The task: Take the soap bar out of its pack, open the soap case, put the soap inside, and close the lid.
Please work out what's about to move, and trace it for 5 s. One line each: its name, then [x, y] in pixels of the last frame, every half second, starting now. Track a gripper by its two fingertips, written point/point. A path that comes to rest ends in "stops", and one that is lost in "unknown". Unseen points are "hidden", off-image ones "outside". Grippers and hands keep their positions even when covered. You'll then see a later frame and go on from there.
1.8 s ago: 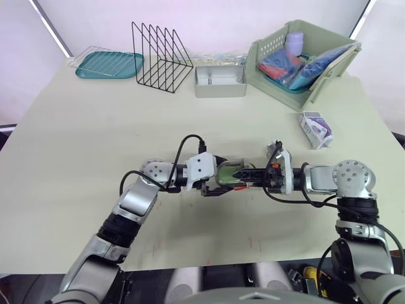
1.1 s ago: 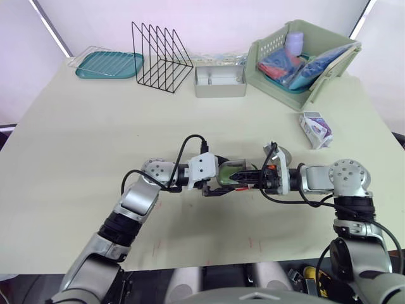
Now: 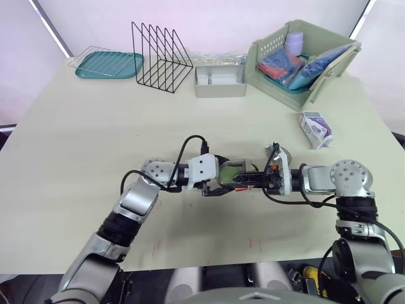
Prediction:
grey translucent soap case: [234, 173] [237, 178] [255, 169] [249, 168] [246, 168] [245, 169] [244, 169] [244, 169] [243, 168] [242, 167] [240, 166]
green soap bar: [239, 174] [241, 178] [258, 168] [251, 166] [248, 166] [248, 166] [247, 167] [246, 166] [245, 166] [244, 165] [241, 164]
left gripper: [232, 161]/[235, 188] [219, 158]/[222, 187] [218, 154]/[223, 183] [225, 153]/[231, 181] [235, 152]/[241, 180] [245, 151]/[251, 179] [248, 150]/[254, 178] [247, 154]/[252, 176] [246, 156]/[250, 173] [243, 156]/[248, 172] [240, 155]/[244, 171]
right gripper: [233, 178]/[237, 181] [237, 184]/[240, 182] [259, 182]/[256, 166] [257, 177]/[251, 161] [255, 177]/[249, 161] [255, 177]/[248, 161] [254, 177]/[248, 161] [254, 177]/[247, 161] [253, 176]/[247, 160] [248, 181]/[244, 159] [249, 187]/[250, 156]

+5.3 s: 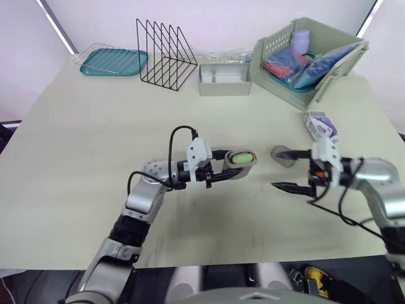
grey translucent soap case: [239, 163] [248, 179] [251, 181] stops
green soap bar: [240, 161] [249, 177] [252, 178] stops
clear domed soap case lid: [283, 156] [284, 156] [285, 156] [286, 156] [286, 156] [286, 156] [285, 156] [285, 156] [285, 156] [277, 156] [263, 158]
left gripper: [239, 153]/[243, 169] [246, 167]/[250, 186] [249, 168]/[253, 188] stops
right gripper: [271, 184]/[275, 155] [319, 192]/[334, 174] [313, 183]/[329, 166] [293, 170]/[307, 152] [284, 164]/[297, 147] [280, 163]/[293, 147] [277, 162]/[289, 148] [278, 162]/[289, 149] [280, 162]/[288, 149] [277, 163]/[280, 148] [267, 168]/[264, 147]

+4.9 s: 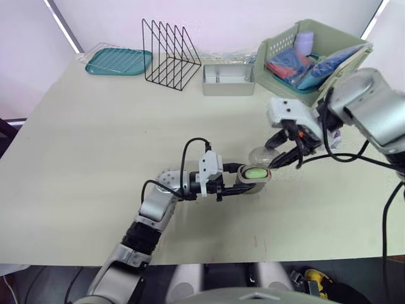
grey translucent soap case: [252, 178] [252, 178] [251, 178] [250, 179] [248, 181] [245, 181] [245, 180] [244, 179] [243, 178] [246, 177] [249, 177]
green soap bar: [254, 176] [253, 176] [253, 177] [251, 177] [249, 179] [246, 179] [246, 178] [246, 177] [244, 176] [248, 175] [251, 175]
clear domed soap case lid: [264, 157] [260, 162] [257, 166] [252, 170] [251, 172] [247, 172] [247, 172] [247, 171] [245, 170] [242, 171] [234, 173]
left gripper: [251, 166]/[255, 185] [250, 166]/[254, 185] [249, 166]/[254, 185] [248, 167]/[252, 186] [246, 168]/[251, 187] [243, 168]/[247, 187] [243, 168]/[247, 187] [242, 167]/[247, 186] [241, 166]/[246, 184] [244, 165]/[249, 184] [246, 165]/[251, 184]
right gripper: [268, 167]/[265, 146] [264, 171]/[260, 150] [260, 175]/[255, 154] [254, 179]/[250, 158] [253, 181]/[249, 160] [249, 181]/[246, 160] [249, 180]/[245, 160] [249, 180]/[245, 159] [247, 179]/[243, 158] [250, 193]/[245, 161] [258, 189]/[253, 160]

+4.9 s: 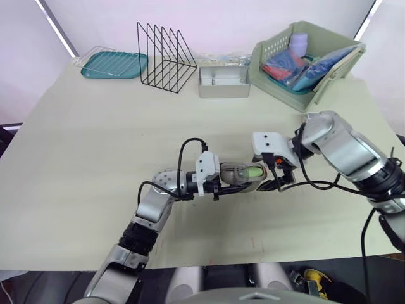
grey translucent soap case: [249, 177] [248, 176] [246, 176] [245, 174] [244, 174] [244, 174] [243, 174] [242, 172] [241, 171] [238, 171] [237, 171]
green soap bar: [251, 175] [250, 174] [248, 173] [246, 172] [246, 172] [245, 171] [244, 171] [243, 170] [242, 168] [239, 168] [238, 168]
clear domed soap case lid: [234, 173] [233, 173] [231, 171] [230, 169] [230, 169] [229, 169] [229, 168] [228, 167] [251, 147] [282, 149] [288, 157]
left gripper: [246, 165]/[251, 184] [245, 165]/[250, 184] [243, 164]/[248, 183] [241, 162]/[246, 181] [241, 162]/[246, 181] [241, 162]/[246, 181] [240, 161]/[245, 180] [239, 160]/[244, 179] [238, 159]/[244, 177] [235, 159]/[240, 177] [234, 159]/[239, 177]
right gripper: [256, 190]/[252, 161] [265, 185]/[259, 157] [247, 185]/[240, 152] [236, 184]/[230, 149] [231, 186]/[225, 151] [230, 183]/[225, 152] [229, 180]/[225, 154] [229, 177]/[226, 156] [251, 157]/[253, 136] [277, 155]/[286, 142] [284, 171]/[297, 152]

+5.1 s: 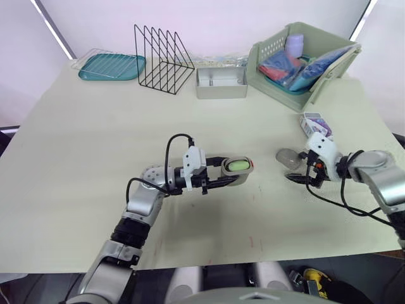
clear domed soap case lid: [289, 159] [289, 160] [289, 160] [289, 160] [288, 153] [256, 151] [242, 158] [240, 160] stops
right gripper: [284, 175]/[298, 155] [297, 160]/[308, 139] [284, 165]/[296, 150] [283, 165]/[295, 151] [285, 158]/[292, 145] [256, 159]/[256, 140] [245, 166]/[242, 146] [243, 168]/[239, 148] [241, 171]/[235, 149] [247, 171]/[241, 148] [266, 162]/[264, 148]

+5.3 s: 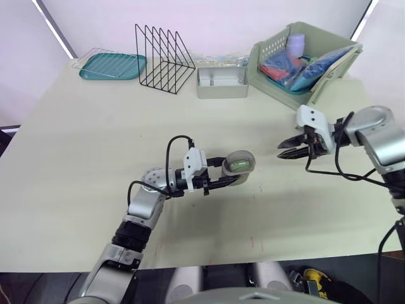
right gripper: [277, 156]/[277, 148] [266, 158]/[266, 156] [256, 163]/[256, 161] [255, 162]/[255, 160] [254, 161]/[254, 160] [254, 156]/[254, 154] [250, 151]/[250, 149] [242, 154]/[242, 152] [241, 151]/[241, 149] [241, 149]/[241, 147] [240, 147]/[240, 145]

